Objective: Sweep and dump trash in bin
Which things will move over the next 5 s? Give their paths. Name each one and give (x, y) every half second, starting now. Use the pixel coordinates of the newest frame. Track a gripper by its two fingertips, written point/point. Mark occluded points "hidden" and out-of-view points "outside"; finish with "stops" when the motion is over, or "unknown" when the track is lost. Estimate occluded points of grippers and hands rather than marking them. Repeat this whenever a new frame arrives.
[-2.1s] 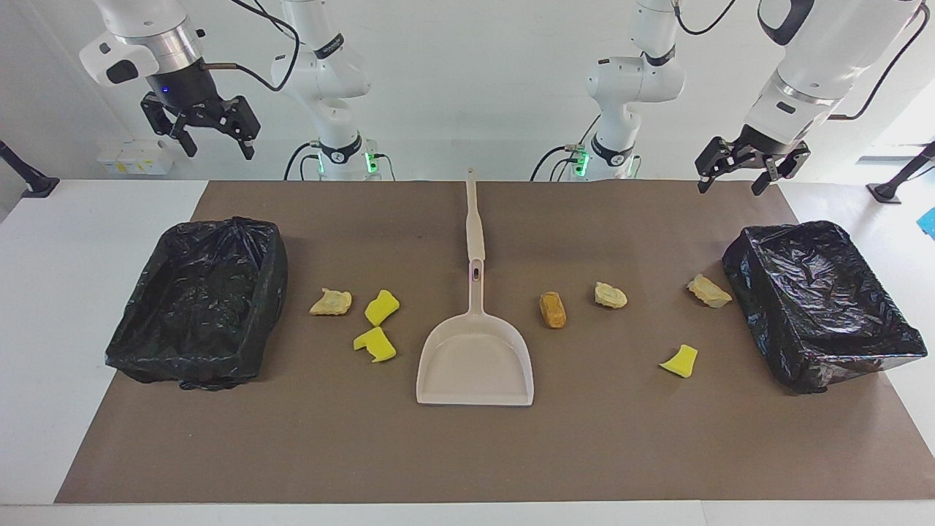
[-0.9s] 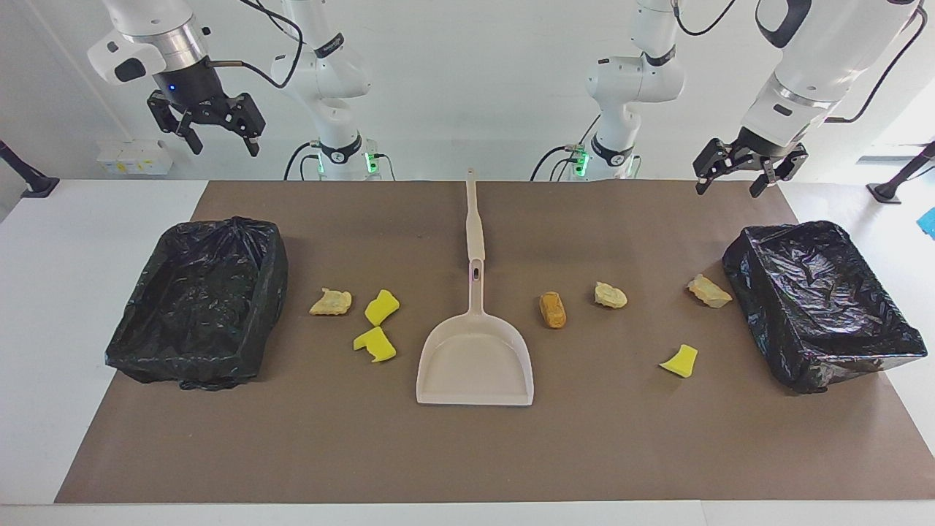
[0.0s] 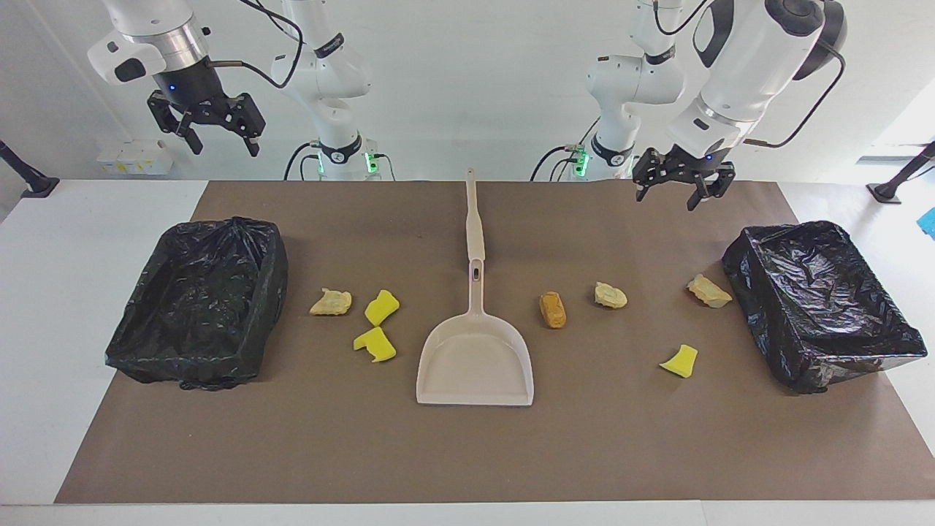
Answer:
robot's left gripper: (633, 200)/(680, 209) (566, 207)/(610, 217) (503, 203)/(541, 216) (470, 197)/(505, 209) (456, 194)/(489, 203) (451, 197)/(484, 205) (454, 200)/(481, 205) (453, 197)/(476, 200) (457, 199)/(474, 200) (461, 200)/(471, 201) (475, 199)/(485, 199)

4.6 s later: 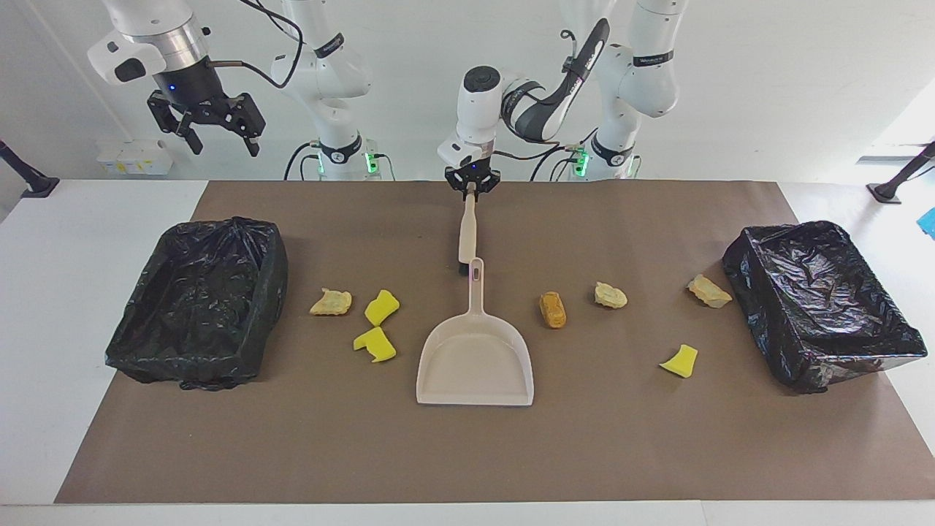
beige hand brush: (467, 229) (496, 230) (518, 232) (605, 257) (694, 271) (713, 264) (712, 269) (706, 279) (707, 289) (746, 296) (726, 306)
beige dustpan: (475, 352) (475, 352) (475, 352) (475, 352) (475, 352) (475, 352) (475, 352) (475, 352) (475, 352) (476, 351) (463, 336)
flat tan pastry piece: (709, 291) (709, 291) (709, 291) (709, 291) (709, 291) (709, 291) (705, 298) (701, 308) (697, 317) (695, 317) (689, 316)
robot's left gripper: (463, 201)/(473, 201) (480, 197)/(491, 196) (521, 204)/(532, 202) (597, 236)/(607, 231) (668, 243)/(678, 237) (681, 231)/(691, 225) (679, 230)/(689, 224) (670, 250)/(680, 245) (678, 249)/(690, 246) (726, 260)/(738, 259) (700, 271)/(712, 271)
robot's right gripper: (200, 151)/(252, 153) (200, 151)/(252, 153) (200, 150)/(253, 153) (205, 138)/(259, 139) (278, 173)/(329, 176) (401, 254)/(446, 258) (464, 279)/(504, 281) (456, 291)/(494, 294) (467, 295)/(483, 297) (467, 293)/(481, 292) (404, 265)/(417, 259)

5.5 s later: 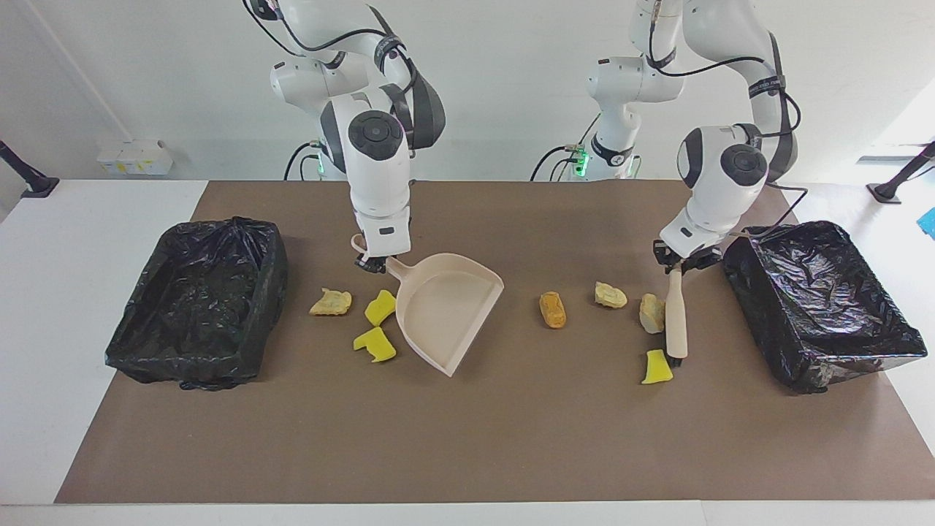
beige hand brush: (675, 313) (619, 297) (617, 303) (643, 330) (643, 343) (637, 335) (633, 278) (650, 276) (651, 273) (625, 273) (588, 273)
beige dustpan: (440, 302) (443, 292) (458, 292) (465, 292) stops
small croissant-like pastry: (609, 295) (573, 282) (554, 276) (554, 276) (554, 276) (554, 276) (554, 276) (554, 276) (554, 276) (552, 275) (538, 268)
flat tan pastry piece: (653, 313) (601, 295) (584, 287) (586, 288) (586, 288) (586, 288) (586, 288) (586, 288) (586, 288) (582, 286) (562, 279)
yellow sponge piece: (657, 368) (616, 357) (606, 359) (613, 373) (607, 373) (603, 362) (607, 307) (613, 303) (611, 304) (602, 304) (575, 301)
robot's left gripper: (655, 270)/(666, 272) (611, 250)/(622, 253) (628, 264)/(640, 268) (662, 304)/(674, 309) (663, 319)/(674, 325) (645, 281)/(655, 288) (653, 232)/(664, 237) (642, 237)/(653, 238) (636, 234)/(647, 233) (592, 241)/(602, 241) (541, 235)/(551, 235)
robot's right gripper: (377, 273)/(384, 261) (384, 276)/(389, 264) (399, 281)/(402, 269) (409, 282)/(412, 270) stops

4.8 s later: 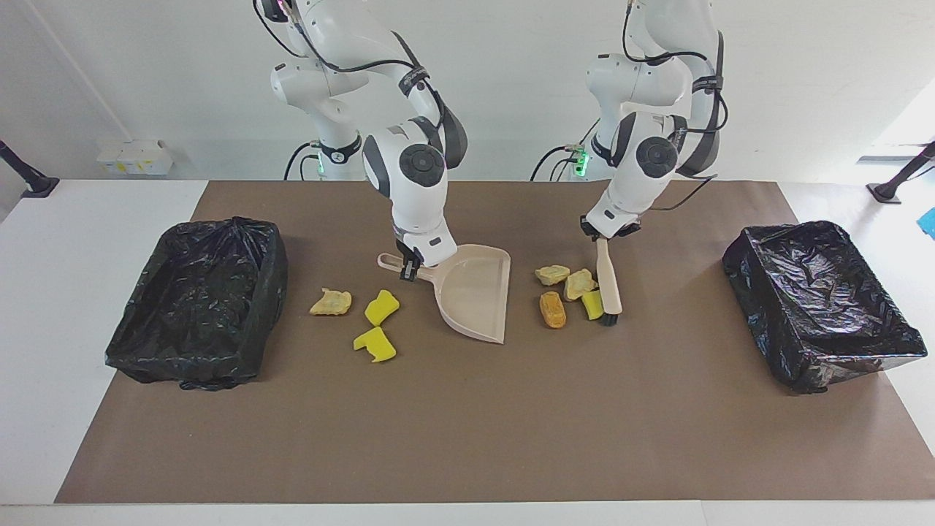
beige hand brush: (606, 276) (558, 268) (505, 258) (517, 264) (570, 293) (567, 309) (549, 300) (526, 262) (569, 264) (561, 257) (524, 241)
beige dustpan: (469, 289) (472, 291) (472, 291) (472, 291) (472, 291) (472, 294) (472, 294) (471, 294) (446, 292) (369, 279) (248, 261)
orange nugget: (552, 310) (538, 314) (512, 325) (520, 330) (520, 330) (520, 330) (511, 328) (481, 322) (453, 322) (371, 312) (240, 294)
small croissant-like pastry: (551, 273) (524, 262) (505, 256) (496, 256) (496, 257) (500, 260) (499, 261) (496, 261) (477, 259) (411, 244) (298, 228)
flat tan pastry piece: (579, 283) (533, 276) (480, 275) (473, 273) (474, 274) (475, 276) (473, 275) (467, 274) (445, 271) (375, 256) (260, 238)
yellow sponge piece: (593, 304) (544, 299) (490, 295) (484, 292) (483, 293) (482, 295) (479, 294) (468, 291) (444, 290) (368, 275) (246, 257)
robot's left gripper: (562, 238)/(572, 238) (523, 231)/(533, 232) (483, 219)/(493, 220) (495, 222)/(506, 222) (557, 256)/(568, 256) (533, 262)/(543, 264) (492, 229)/(502, 233) (528, 222)/(539, 225) (558, 225)/(569, 224) (551, 219)/(562, 218) (504, 206)/(514, 206)
robot's right gripper: (414, 281)/(418, 269) (415, 281)/(418, 270) (415, 281)/(418, 270) (414, 281)/(418, 269) (414, 281)/(418, 269) (414, 278)/(418, 267) (414, 278)/(418, 267) (414, 278)/(418, 267) (401, 278)/(406, 267) (315, 260)/(324, 248) (173, 231)/(186, 220)

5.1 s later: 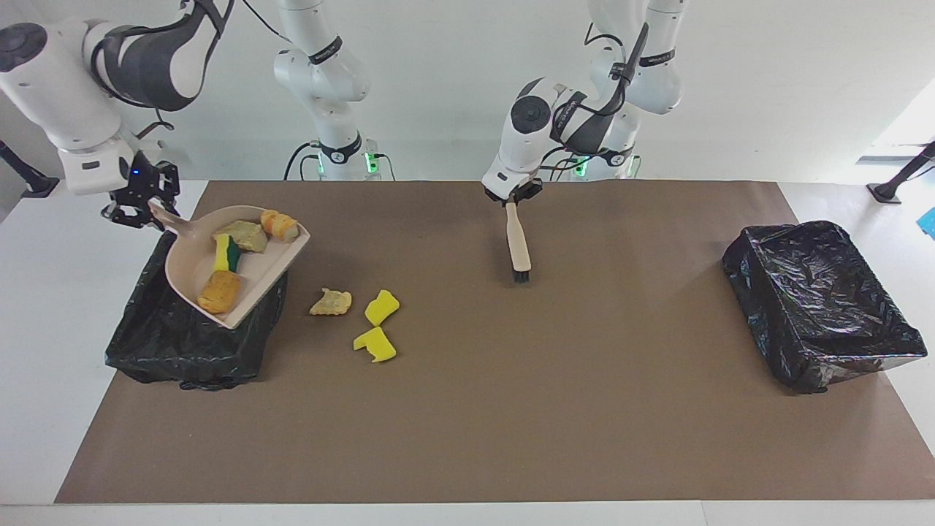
beige dustpan: (228, 259) (148, 252) (136, 259) (131, 264) (129, 268) (126, 266) (127, 217) (136, 212) (343, 269) (449, 324) (508, 357)
orange nugget: (219, 291) (143, 281) (167, 286) (206, 290) (219, 292) stops
small croissant-like pastry: (279, 225) (202, 222) (199, 237) (209, 252) (213, 267) stops
flat tan pastry piece: (241, 235) (158, 230) (154, 240) (161, 250) (175, 255) (184, 254) (190, 254) (188, 256) (178, 259) stops
yellow sponge piece: (226, 254) (147, 246) (147, 258) (160, 269) (184, 295) (189, 302) (178, 305) stops
robot's left gripper: (502, 206)/(512, 205) (502, 208)/(515, 207) (511, 224)/(545, 218) (545, 247)/(580, 239) (608, 252)/(648, 250) (676, 236)/(717, 241) (706, 214)/(753, 218) (712, 208)/(760, 212) stops
robot's right gripper: (158, 228)/(170, 216) (65, 218)/(79, 207) (50, 238)/(60, 226) (46, 243)/(55, 230) (43, 243)/(51, 229) (34, 228)/(42, 213) (44, 156)/(56, 143) (175, 175)/(190, 167) (334, 211)/(350, 209) (445, 264)/(460, 264) (504, 304)/(519, 303)

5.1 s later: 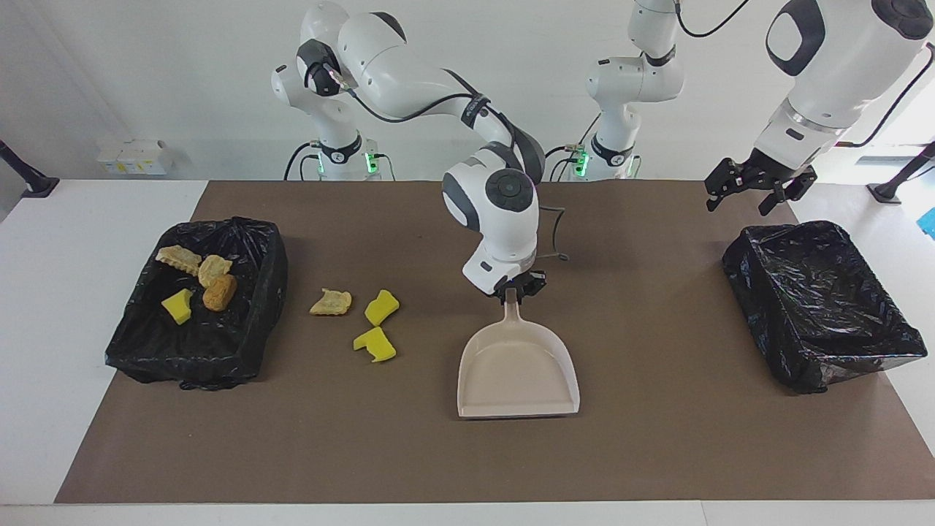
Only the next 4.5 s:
beige hand brush: hidden hidden (511, 235) (511, 235) (511, 235) (511, 235) (509, 236) (476, 238) (387, 252) (320, 285)
robot's left gripper: (715, 207)/(764, 210) (715, 207)/(764, 210) (715, 207)/(764, 210) (715, 207)/(764, 210) (711, 207)/(760, 210) (712, 216)/(763, 220) (695, 257)/(746, 263) (621, 303)/(670, 312) (548, 323)/(594, 330) (501, 316)/(544, 319)
robot's right gripper: (506, 311)/(520, 310) (495, 289)/(536, 287) (483, 213)/(526, 212) (497, 198)/(533, 196) (487, 206)/(519, 205) (492, 207)/(513, 206) (494, 208)/(504, 208) (462, 196)/(473, 196) (385, 212)/(397, 213) (312, 242)/(323, 244)

